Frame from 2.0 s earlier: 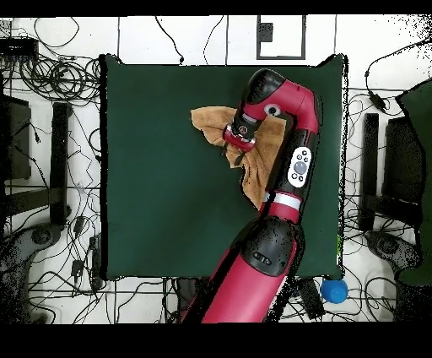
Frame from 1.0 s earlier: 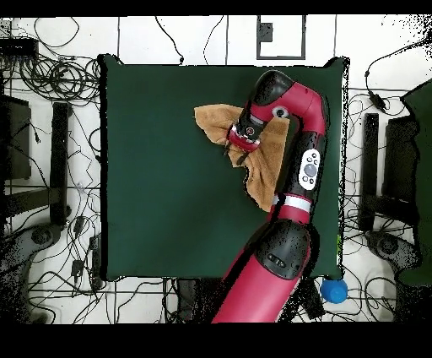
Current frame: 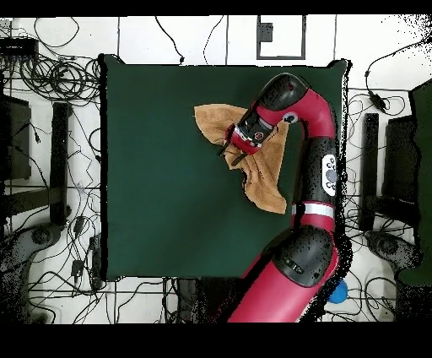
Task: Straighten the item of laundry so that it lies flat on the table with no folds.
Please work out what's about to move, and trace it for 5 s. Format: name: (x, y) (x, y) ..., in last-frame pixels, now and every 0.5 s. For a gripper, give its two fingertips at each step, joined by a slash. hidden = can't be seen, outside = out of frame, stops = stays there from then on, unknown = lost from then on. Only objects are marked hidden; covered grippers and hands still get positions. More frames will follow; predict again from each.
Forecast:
orange towel: (251, 147) (251, 147) (251, 147) (251, 147) (251, 147) (249, 148) (246, 150) stops
gripper: (220, 156)/(231, 163) (220, 159)/(231, 165) (220, 152)/(231, 158) (220, 152)/(231, 158) (218, 152)/(228, 159) (209, 153)/(217, 161) (201, 154)/(208, 163) (186, 157)/(193, 165) (168, 158)/(175, 167) (168, 161)/(177, 170) (185, 164)/(195, 171)

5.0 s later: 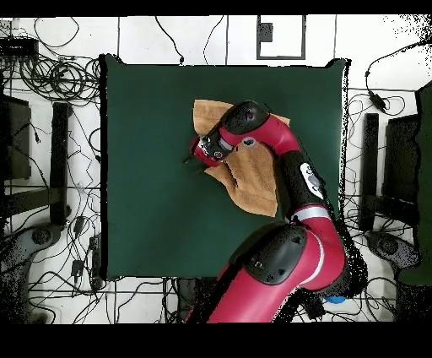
orange towel: (244, 151) (244, 151) (244, 151) (244, 151) (245, 150) (247, 147) stops
gripper: (185, 164)/(195, 171) (208, 158)/(219, 166) (228, 149)/(239, 157) (258, 128)/(269, 135) (270, 109)/(280, 116) (272, 103)/(282, 110) (274, 96)/(285, 101) (274, 95)/(286, 101) (274, 99)/(285, 105) (270, 100)/(282, 106) (275, 90)/(286, 97)

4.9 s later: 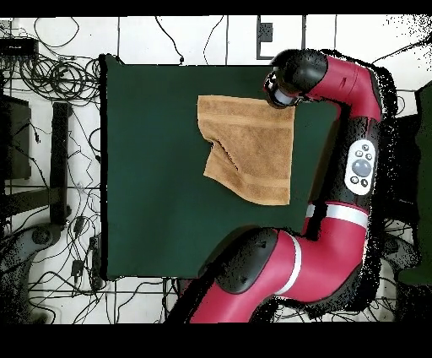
gripper: (274, 92)/(285, 99) (268, 92)/(279, 100) (247, 109)/(258, 117) (233, 121)/(243, 129) (222, 125)/(233, 133) (211, 128)/(221, 136) (204, 127)/(215, 135) (203, 129)/(213, 137) (202, 130)/(211, 139) (201, 131)/(211, 139) (203, 138)/(212, 146)

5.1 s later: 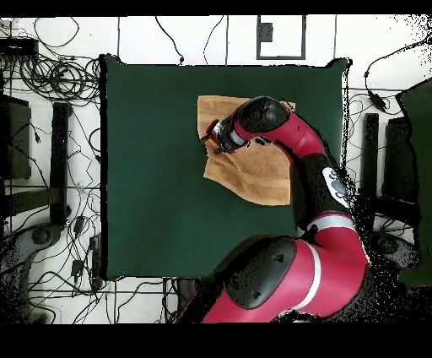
gripper: (204, 141)/(214, 150) (210, 148)/(219, 158) (217, 149)/(225, 157) (217, 147)/(226, 155) (217, 147)/(226, 156) (217, 147)/(225, 156) (217, 147)/(224, 156) (213, 148)/(221, 157) (205, 151)/(214, 159) (203, 154)/(213, 162) (204, 159)/(214, 167)

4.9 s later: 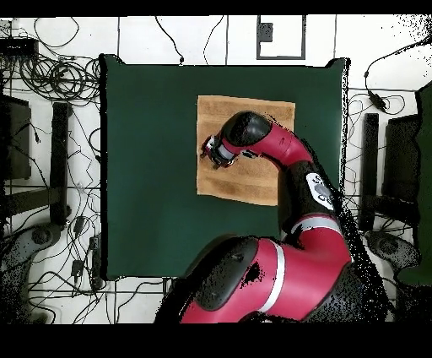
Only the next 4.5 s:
orange towel: (245, 151) (246, 153) (244, 159) stops
gripper: (204, 156)/(213, 164) (208, 174)/(217, 182) (210, 190)/(219, 198) (210, 190)/(219, 198) (210, 191)/(219, 198) (212, 192)/(222, 199) (216, 192)/(226, 199) (221, 192)/(232, 200) (228, 193)/(240, 200) (264, 158)/(275, 161)

